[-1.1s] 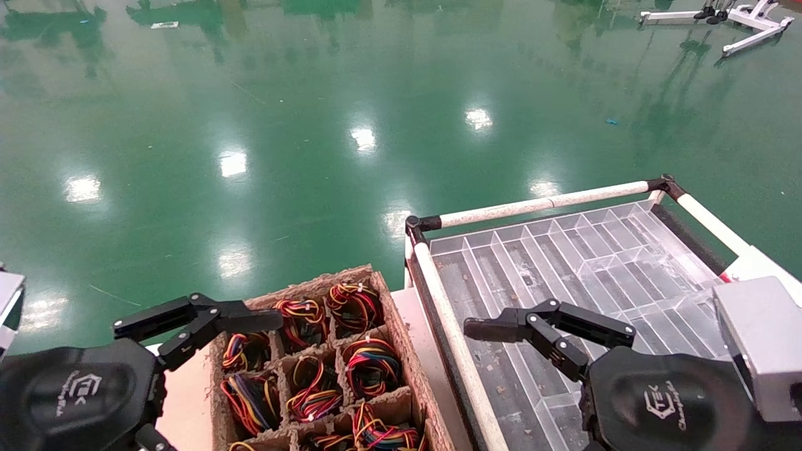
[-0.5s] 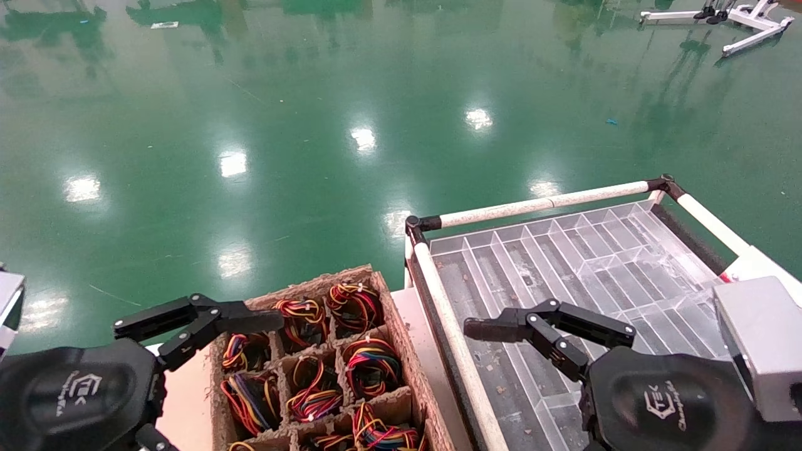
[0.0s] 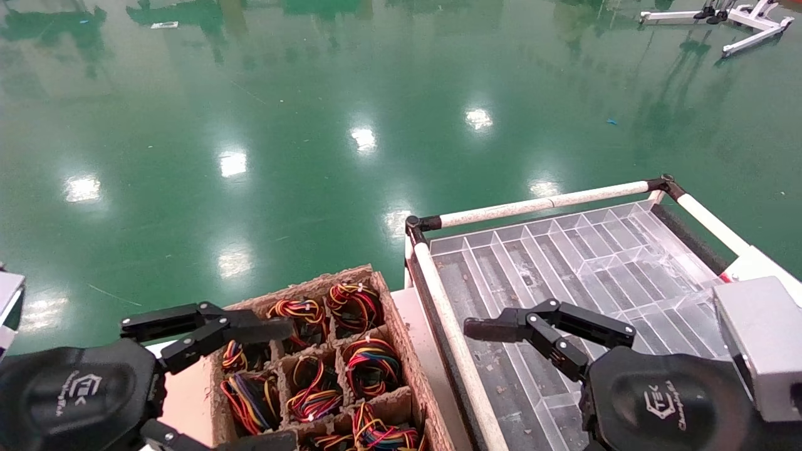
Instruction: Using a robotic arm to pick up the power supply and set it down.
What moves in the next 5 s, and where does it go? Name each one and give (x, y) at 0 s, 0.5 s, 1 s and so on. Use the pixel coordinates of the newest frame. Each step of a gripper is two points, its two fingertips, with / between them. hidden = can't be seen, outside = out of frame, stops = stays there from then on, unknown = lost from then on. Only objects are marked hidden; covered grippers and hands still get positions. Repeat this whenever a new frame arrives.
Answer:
gray power supply with black cables: hidden hidden hidden hidden hidden hidden (420, 392) (446, 262) (475, 221) (478, 222) (456, 236)
robot's left gripper: (287, 438)/(288, 323) (300, 407)/(299, 342) (305, 381)/(305, 363) (305, 375)/(305, 368) (305, 383)/(304, 361) (299, 411)/(298, 339) (285, 442)/(286, 321) outside/(281, 316) stops
robot's right gripper: outside/(471, 367) outside outside outside outside outside (437, 308)/(437, 302) (460, 141)/(462, 137) (481, 131)/(483, 129) (472, 143)/(475, 141) (453, 154)/(456, 152)

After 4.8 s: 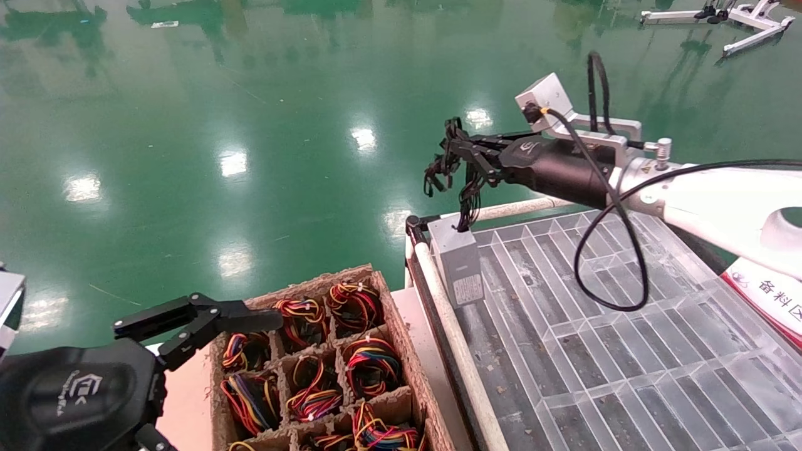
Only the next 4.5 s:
robot's right gripper: (457, 150)/(459, 148) (457, 160)/(459, 159) (465, 173)/(467, 171) (463, 174)/(470, 169) (461, 171)/(482, 158) (464, 186)/(495, 159) (465, 243)/(492, 195) (468, 395)/(477, 302) outside/(472, 381) outside/(473, 364)

